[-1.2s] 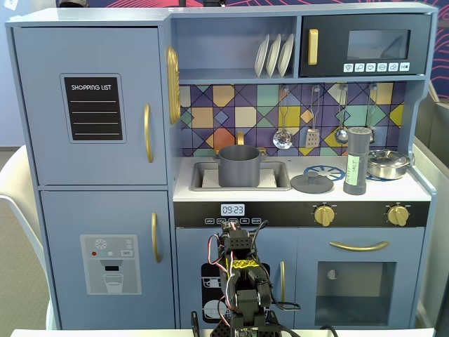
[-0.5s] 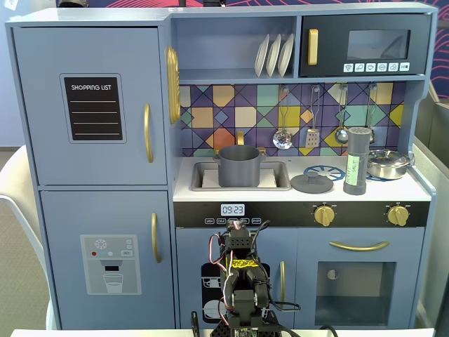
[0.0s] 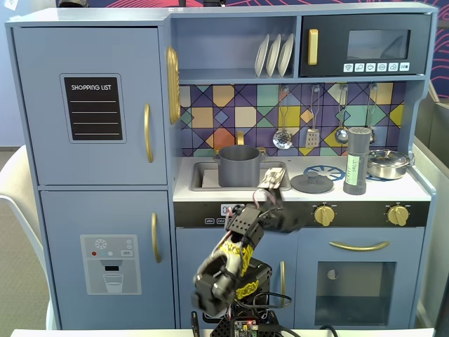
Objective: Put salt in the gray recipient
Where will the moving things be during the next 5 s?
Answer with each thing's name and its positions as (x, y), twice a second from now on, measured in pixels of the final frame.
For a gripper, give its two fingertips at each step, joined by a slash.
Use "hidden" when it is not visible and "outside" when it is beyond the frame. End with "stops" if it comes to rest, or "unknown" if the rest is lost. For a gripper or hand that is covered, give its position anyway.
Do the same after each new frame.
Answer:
gray salt shaker with green label: (357, 161) (357, 161) (357, 161) (357, 161) (346, 155) (294, 129) (240, 116) (222, 112) stops
black robot gripper: (288, 224)/(303, 222) (318, 195)/(335, 191) (343, 170)/(364, 166) (349, 164)/(373, 161) (339, 152)/(360, 150) (289, 120)/(302, 134) (247, 108)/(239, 124) (233, 105)/(217, 120) (231, 102)/(214, 118) (229, 100)/(212, 117) (232, 103)/(215, 119)

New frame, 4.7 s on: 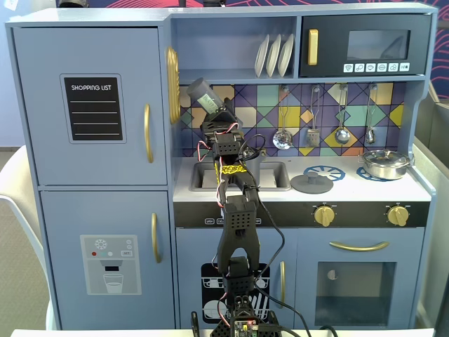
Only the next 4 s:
gray salt shaker with green label: (217, 110) (224, 112) (284, 123) (335, 136) (353, 156) (356, 159) stops
black robot gripper: (227, 100)/(211, 117) (235, 105)/(218, 120) (285, 119)/(290, 123) (328, 134)/(351, 129) (347, 154)/(368, 149) (349, 162)/(373, 157) (322, 171)/(344, 167) (252, 207)/(262, 206) (235, 229)/(240, 229)

